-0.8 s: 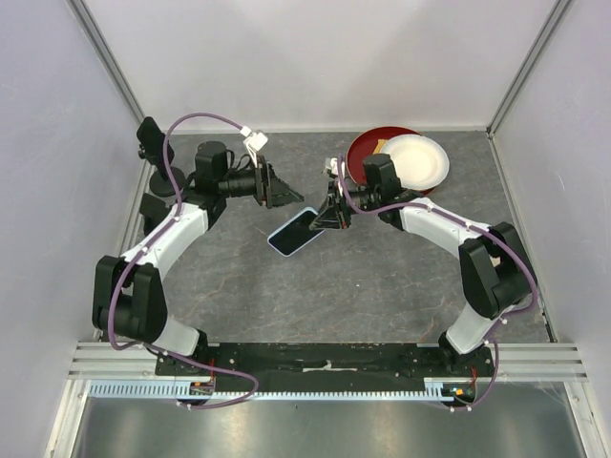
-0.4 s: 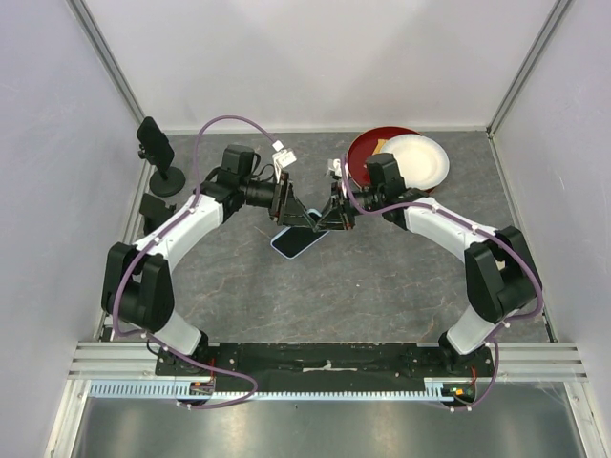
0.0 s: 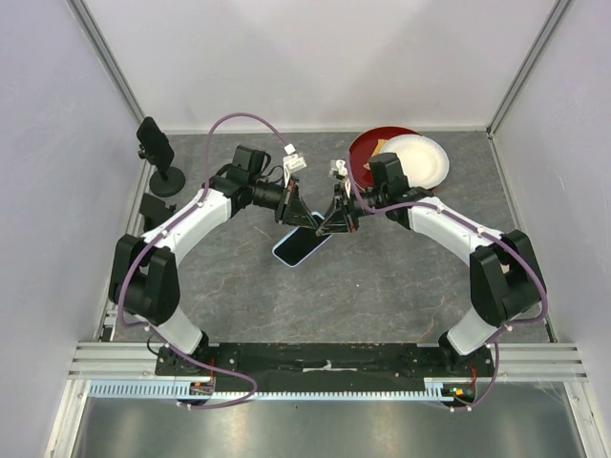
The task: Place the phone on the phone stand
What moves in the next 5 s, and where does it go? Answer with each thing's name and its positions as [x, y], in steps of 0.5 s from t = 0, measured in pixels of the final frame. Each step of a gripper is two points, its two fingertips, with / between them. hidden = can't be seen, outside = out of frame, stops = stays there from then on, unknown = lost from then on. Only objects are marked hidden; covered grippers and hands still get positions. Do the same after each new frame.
black phone with light blue case: [303, 240] [293, 226] [283, 222] [273, 220] [276, 232] [280, 247] [281, 251] [281, 254] [280, 254] [244, 234] [205, 212]
robot's left gripper: [317, 225]/[317, 225] [304, 212]/[304, 212] [280, 198]/[280, 198] [264, 200]/[264, 200] [234, 196]/[253, 207] [260, 228]/[275, 236] [262, 234]/[270, 240] [260, 237]/[267, 242] [263, 244]/[263, 244] [226, 230]/[226, 230] [196, 209]/[196, 209]
robot's right gripper: [317, 230]/[317, 229] [300, 225]/[302, 203] [278, 224]/[278, 202] [265, 227]/[265, 225] [268, 241]/[268, 239] [274, 257]/[274, 255] [275, 261]/[274, 259] [274, 262]/[273, 260] [273, 262]/[273, 260] [271, 244]/[274, 219] [283, 218]/[292, 196]

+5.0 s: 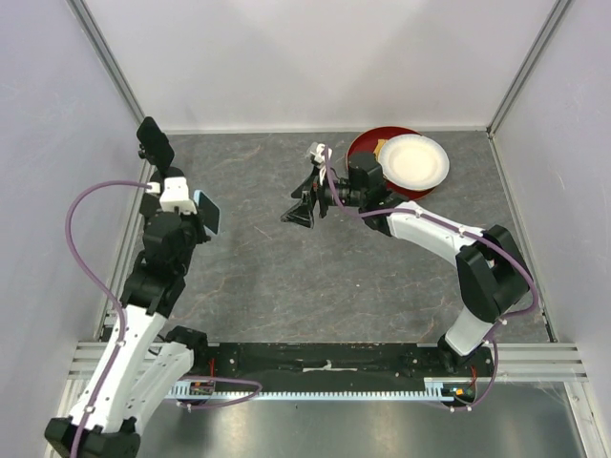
black phone with light blue case: [206, 213] [173, 201] [162, 186] [156, 190] [151, 196] [154, 201] [153, 199] [152, 201] stops
robot's left gripper: [198, 211]/[198, 211] [162, 199]/[162, 199] [153, 181]/[154, 181] [145, 189]/[145, 189] [136, 194]/[136, 194] [140, 199]/[140, 199] [139, 195]/[139, 195] [135, 197]/[135, 197] [126, 203]/[135, 200] [110, 216]/[133, 201] [115, 231]/[129, 202]
robot's right gripper: [283, 217]/[292, 196] [284, 221]/[295, 198] [284, 225]/[293, 200] [284, 226]/[293, 200] [284, 227]/[292, 202] [284, 228]/[291, 203] [284, 229]/[291, 204] [283, 230]/[291, 205] [283, 231]/[291, 206] [283, 232]/[290, 207] [284, 223]/[296, 200]

